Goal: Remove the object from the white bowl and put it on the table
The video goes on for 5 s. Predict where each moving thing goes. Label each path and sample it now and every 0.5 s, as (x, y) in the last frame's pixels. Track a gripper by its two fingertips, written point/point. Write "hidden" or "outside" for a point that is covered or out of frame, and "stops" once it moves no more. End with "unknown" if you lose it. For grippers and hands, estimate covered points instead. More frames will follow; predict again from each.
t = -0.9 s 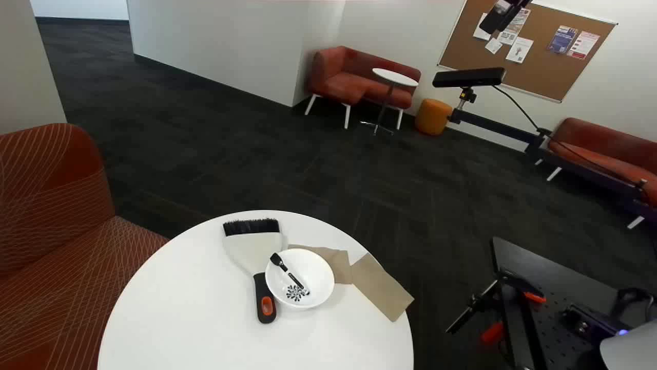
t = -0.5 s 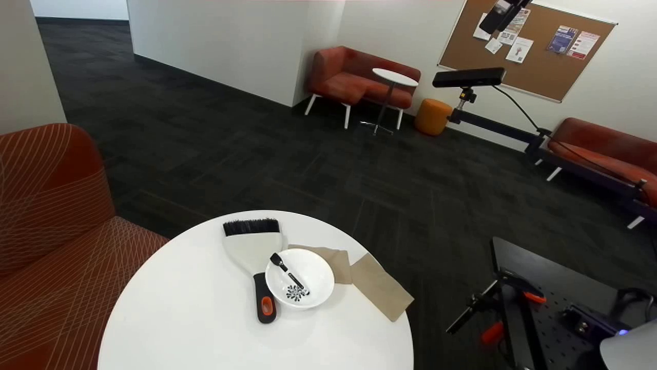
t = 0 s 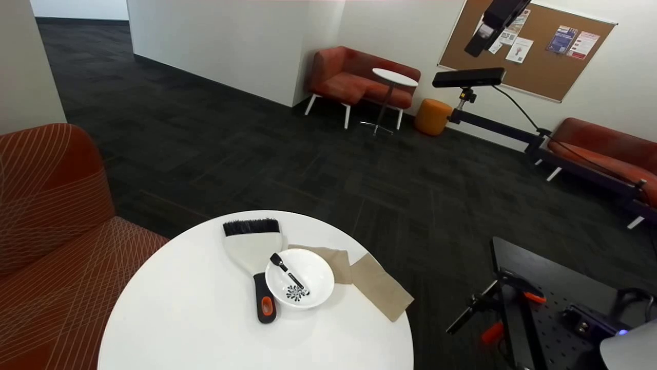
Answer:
gripper: (478, 48)/(469, 54) (433, 105)/(422, 121) (401, 146)/(390, 169) (395, 158)/(385, 184) (388, 168)/(378, 195) (363, 211)/(350, 239) (340, 234)/(327, 264) (324, 245)/(309, 273) (316, 255)/(303, 277) (311, 262)/(298, 284) (302, 265)/(289, 286)

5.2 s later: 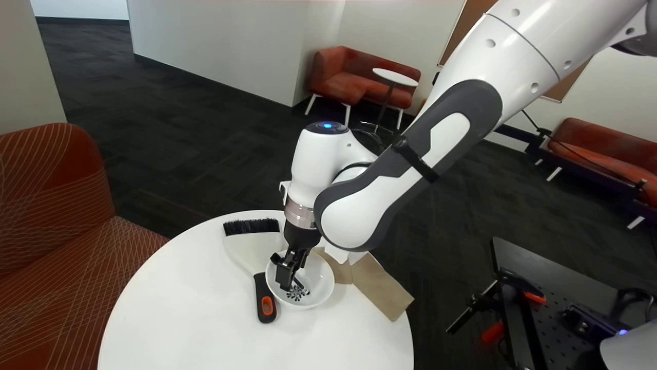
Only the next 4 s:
black and white marker: (289, 274) (289, 277) (280, 268) (271, 258) (259, 273) (247, 310) (240, 343) (238, 354) (238, 354)
gripper: (299, 266)/(286, 287) (291, 277)/(287, 283) (283, 264)/(280, 268) (278, 247)/(276, 252) (259, 272)/(258, 278) (251, 312)/(250, 319) (244, 340)/(244, 351) (239, 323)/(240, 366) (237, 313)/(237, 368)

